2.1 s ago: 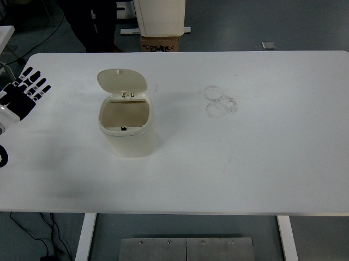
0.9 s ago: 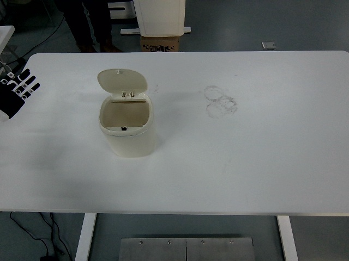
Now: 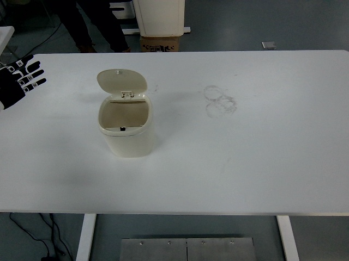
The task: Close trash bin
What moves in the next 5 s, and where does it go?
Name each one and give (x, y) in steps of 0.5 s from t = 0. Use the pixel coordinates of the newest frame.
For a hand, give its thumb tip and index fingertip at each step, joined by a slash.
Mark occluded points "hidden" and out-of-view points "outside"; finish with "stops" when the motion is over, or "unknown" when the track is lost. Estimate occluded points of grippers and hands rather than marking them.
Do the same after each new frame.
cream trash bin lid: (122, 81) (122, 81) (122, 81) (122, 81) (122, 81) (122, 81) (123, 90) (124, 103) (125, 111) stops
black and white robot hand: (39, 64)/(32, 56) (57, 49)/(51, 27) (88, 55)/(94, 22) (108, 79)/(125, 42) (113, 79)/(135, 41) (117, 93)/(143, 56) (120, 114)/(149, 79) (116, 131)/(146, 98) (116, 140)/(146, 107) (117, 132)/(146, 98) (118, 116)/(144, 81)

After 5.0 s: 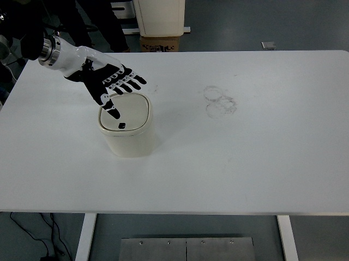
black and white robot hand: (118, 117)/(146, 83) (99, 76)/(111, 43) (64, 67)/(63, 43) (50, 69)/(48, 53) (33, 73)/(29, 63) (25, 76)/(17, 69) (20, 81)/(11, 76) (15, 81)/(6, 76) (14, 81)/(5, 75) (13, 79)/(5, 74) (16, 80)/(8, 75)

